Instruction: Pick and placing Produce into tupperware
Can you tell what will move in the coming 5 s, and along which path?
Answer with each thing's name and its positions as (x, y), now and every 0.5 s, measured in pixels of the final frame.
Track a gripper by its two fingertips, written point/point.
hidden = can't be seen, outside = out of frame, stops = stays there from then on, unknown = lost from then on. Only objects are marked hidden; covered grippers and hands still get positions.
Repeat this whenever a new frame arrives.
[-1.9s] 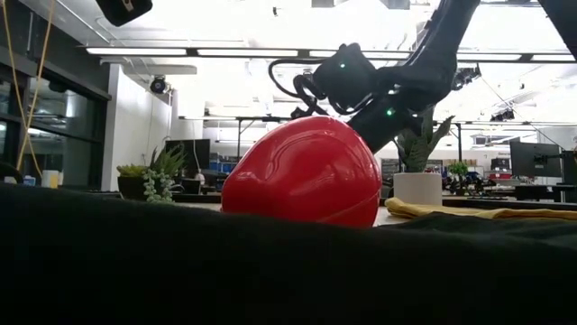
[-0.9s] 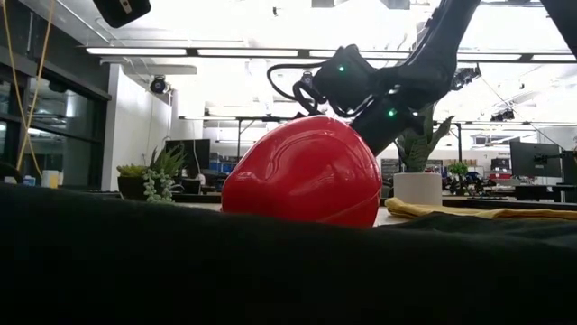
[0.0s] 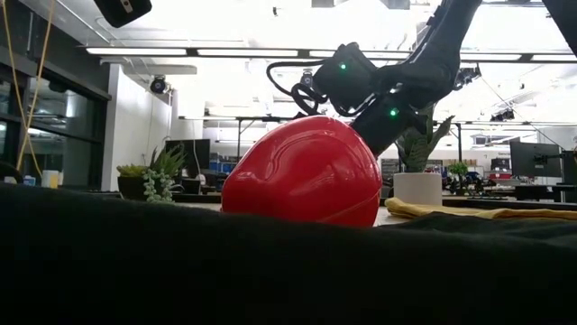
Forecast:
robot's left gripper: outside outside outside outside outside outside outside outside outside (160, 4)/(160, 4) (151, 18)/(151, 18)
robot's right gripper: (279, 217)/(286, 216) (280, 211)/(283, 211) (255, 162)/(258, 164) (257, 110)/(261, 113) (272, 72)/(276, 75) (289, 44)/(292, 47) (310, 51)/(314, 54) (311, 70)/(314, 73) (306, 108)/(310, 111) (298, 138)/(301, 141) (293, 148)/(297, 150)

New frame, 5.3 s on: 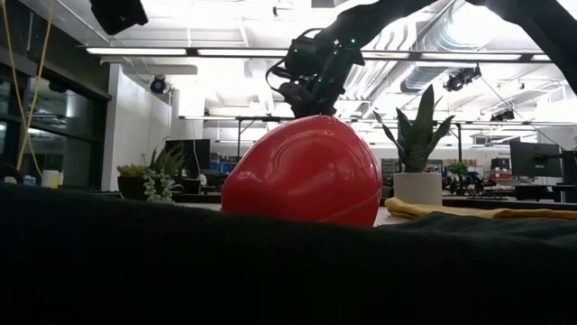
robot's left gripper: (144, 24)/(144, 23) (130, 34)/(130, 34) (112, 37)/(112, 37) (97, 81)/(97, 81) (125, 46)/(125, 46) (150, 54)/(150, 54) (140, 52)/(140, 52) (105, 11)/(105, 10) (115, 57)/(115, 57) (117, 105)/(117, 105) (117, 146)/(117, 146)
robot's right gripper: (295, 149)/(299, 151) (293, 148)/(302, 153) (282, 138)/(290, 145) (295, 69)/(302, 78) (300, 39)/(307, 49) (299, 36)/(307, 47) (300, 39)/(309, 49) (300, 40)/(309, 50) (306, 44)/(315, 54) stops

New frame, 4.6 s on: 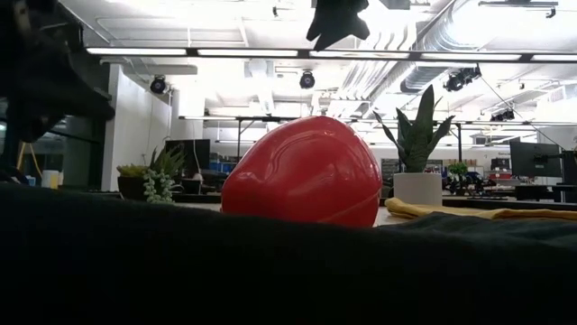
robot's left gripper: (116, 116)/(116, 116) (117, 151)/(117, 150) (114, 176)/(114, 174) (140, 189)/(142, 188) (167, 184)/(169, 183) (178, 196)/(179, 197) (203, 198)/(206, 199) (214, 201)/(214, 203) (216, 208)/(215, 211) (233, 210)/(233, 215) (238, 204)/(239, 208)

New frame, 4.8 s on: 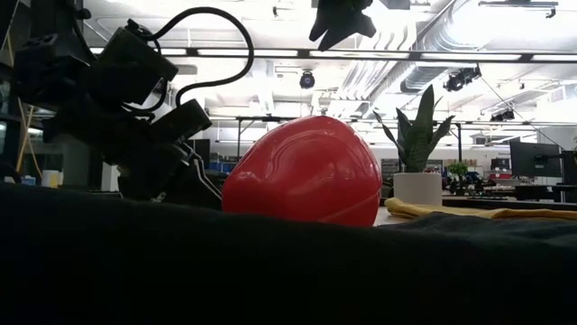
small red fruit: hidden hidden hidden hidden hidden (181, 148) (149, 109) (139, 58) (146, 32) hidden hidden
robot's left gripper: (233, 210)/(233, 214) (243, 212)/(244, 217) (248, 213)/(249, 217) (247, 206)/(248, 209) (234, 171)/(233, 172) (189, 159)/(185, 158) (155, 118)/(149, 113) (147, 66)/(143, 60) (162, 12)/(162, 7) outside outside
robot's right gripper: (312, 41)/(320, 50) (312, 41)/(319, 50) (312, 41)/(320, 51) (315, 43)/(323, 52) (315, 44)/(322, 52) (313, 42)/(320, 51) (306, 37)/(313, 47) (298, 31)/(306, 41) (292, 25)/(301, 37) (289, 23)/(298, 35) (288, 22)/(297, 33)

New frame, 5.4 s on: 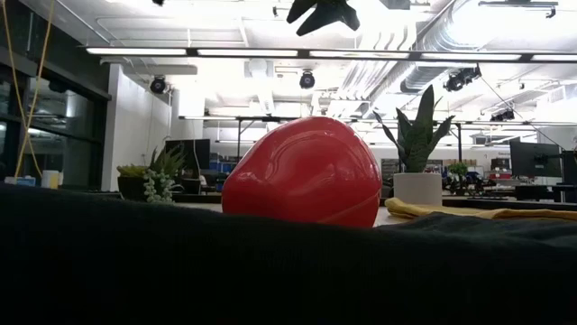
small red fruit: hidden (215, 38) (243, 61) (263, 93) hidden hidden hidden hidden hidden hidden hidden
robot's left gripper: outside (220, 41)/(222, 35) (249, 65)/(250, 59) (267, 95)/(269, 90) (277, 128)/(280, 124) (275, 155)/(277, 152) (276, 163)/(277, 161) (272, 164)/(274, 161) (278, 148)/(280, 145) (291, 85)/(291, 85) (276, 30)/(276, 30)
robot's right gripper: (288, 22)/(297, 33) (288, 22)/(297, 33) (306, 6)/(315, 18) (328, 16)/(336, 25) (329, 17)/(337, 26) (332, 20)/(340, 28) (333, 21)/(341, 29) (334, 21)/(341, 29) (338, 19)/(346, 27) (339, 13)/(346, 21) (367, 16)/(374, 23)

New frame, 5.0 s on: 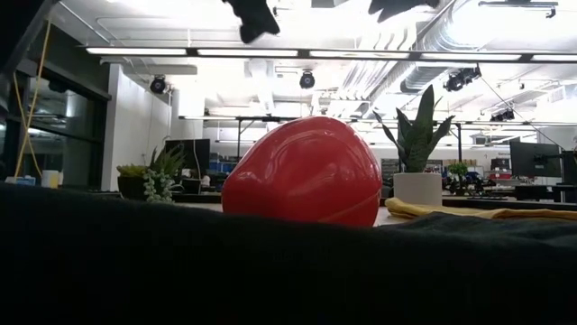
robot's left gripper: (276, 30)/(276, 30) outside outside outside outside outside outside outside outside outside outside
robot's right gripper: (367, 16)/(374, 23) outside outside outside outside outside outside outside outside outside/(331, 14) outside/(334, 24)

